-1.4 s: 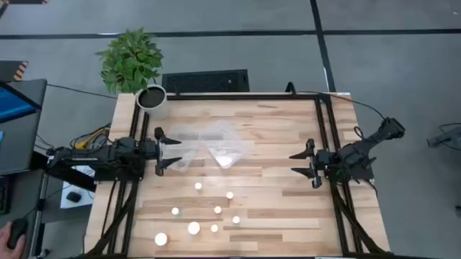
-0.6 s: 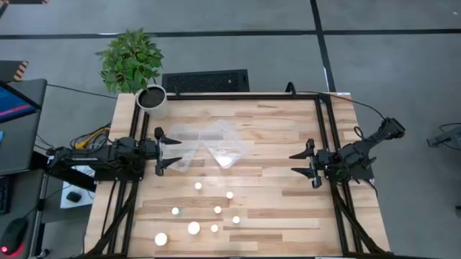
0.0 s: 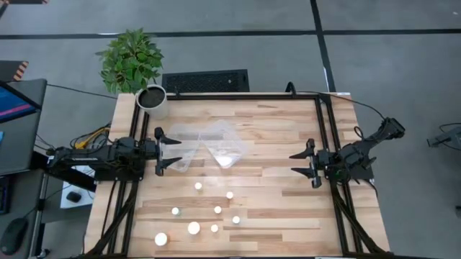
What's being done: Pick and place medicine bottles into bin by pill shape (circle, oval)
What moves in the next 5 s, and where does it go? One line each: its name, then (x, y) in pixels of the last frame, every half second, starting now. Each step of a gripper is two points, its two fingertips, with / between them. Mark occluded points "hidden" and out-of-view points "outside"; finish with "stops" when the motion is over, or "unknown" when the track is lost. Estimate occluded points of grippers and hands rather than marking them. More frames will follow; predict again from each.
left gripper: (181, 142)/(182, 158) (182, 143)/(182, 157) (182, 143)/(182, 157) (182, 143)/(182, 156) (181, 142)/(181, 154) (181, 141)/(180, 153) (182, 150)/(182, 162) (186, 175)/(184, 187) (182, 195)/(176, 207) (181, 204)/(172, 215) (180, 205)/(172, 215)

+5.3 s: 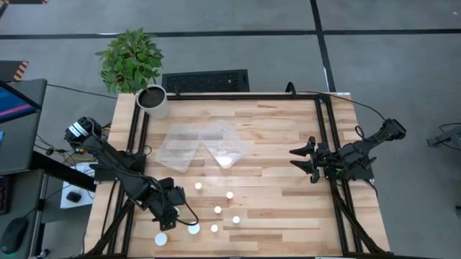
white-capped green bottle: (176, 212) hidden hidden hidden hidden hidden (185, 188) (184, 156) hidden hidden hidden
left gripper: (180, 206)/(171, 215) (180, 206)/(172, 215) (180, 207)/(172, 215) (180, 207)/(173, 214) (181, 208)/(176, 214) (182, 209)/(178, 214) (185, 185)/(181, 191) (182, 148)/(181, 155) (178, 132)/(180, 138) stops

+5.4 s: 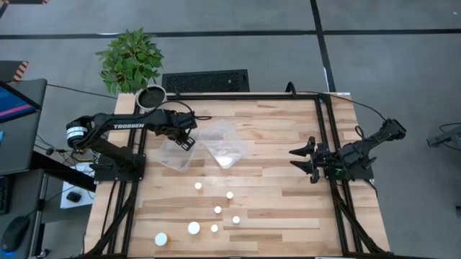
left gripper: (178, 133)/(180, 139) (178, 134)/(180, 140) (177, 133)/(181, 141) (177, 132)/(181, 141) (176, 131)/(181, 142) (183, 130)/(186, 142) (194, 152)/(192, 164) (201, 179)/(195, 191) stops

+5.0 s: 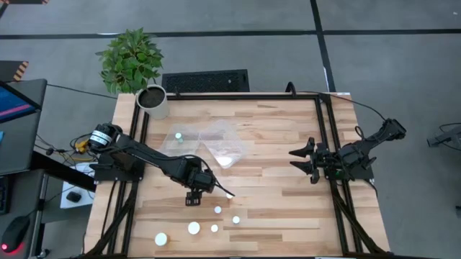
left gripper: (201, 181)/(195, 192) (200, 183)/(196, 191) (200, 183)/(197, 189) (199, 174)/(197, 180) (197, 164)/(197, 172) (196, 153)/(196, 162) (193, 140)/(193, 147) (192, 134)/(194, 140) stops

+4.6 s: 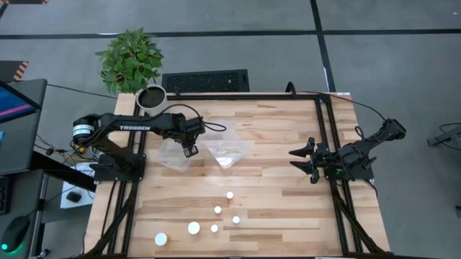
left gripper: (189, 134)/(191, 140) (189, 134)/(191, 141) (188, 134)/(190, 143) (188, 133)/(190, 143) (191, 130)/(193, 142) (203, 135)/(204, 147) (221, 161)/(220, 171) (230, 181)/(227, 191) (225, 193)/(220, 203) (222, 200)/(216, 211) (222, 201)/(215, 212)

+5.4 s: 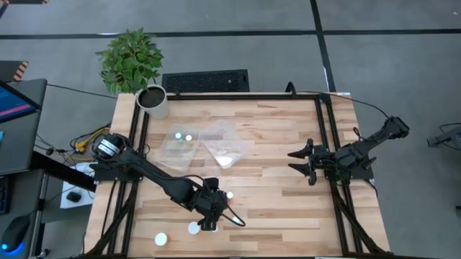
left gripper: (221, 204)/(214, 214) (221, 205)/(214, 215) (221, 205)/(214, 215) (220, 207)/(215, 213) (220, 207)/(215, 213) (213, 199)/(209, 205) (205, 189)/(202, 194) (182, 155)/(179, 161) (168, 147)/(166, 153) (172, 149)/(171, 156) (180, 148)/(179, 155)

